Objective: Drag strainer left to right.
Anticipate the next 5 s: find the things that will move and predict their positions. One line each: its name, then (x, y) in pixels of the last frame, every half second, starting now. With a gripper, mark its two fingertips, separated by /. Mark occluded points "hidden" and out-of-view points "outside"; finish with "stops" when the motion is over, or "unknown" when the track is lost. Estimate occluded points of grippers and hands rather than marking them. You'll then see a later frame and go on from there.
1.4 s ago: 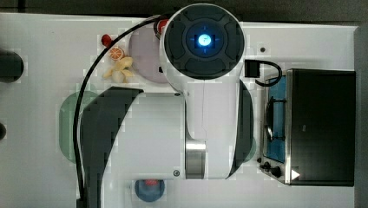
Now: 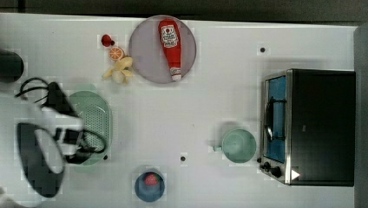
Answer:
green oval strainer: (86, 128) (86, 128) (86, 128) (86, 128) (87, 127) (90, 126) (107, 126) (124, 128) (147, 129) (178, 125) (183, 125)
gripper: (83, 149)/(66, 120) (52, 154)/(41, 125) (77, 137)/(74, 112) (103, 138)/(104, 115) (103, 135)/(104, 112) (110, 134)/(112, 111) (125, 138)/(129, 116) (140, 139)/(143, 117) (163, 140)/(165, 117) (190, 136)/(193, 114) (204, 139)/(205, 116)

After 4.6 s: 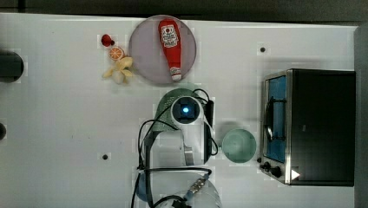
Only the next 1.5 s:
gripper: (193, 136)/(195, 114) (203, 139)/(205, 117) (194, 138)/(191, 114) (195, 133)/(180, 100)

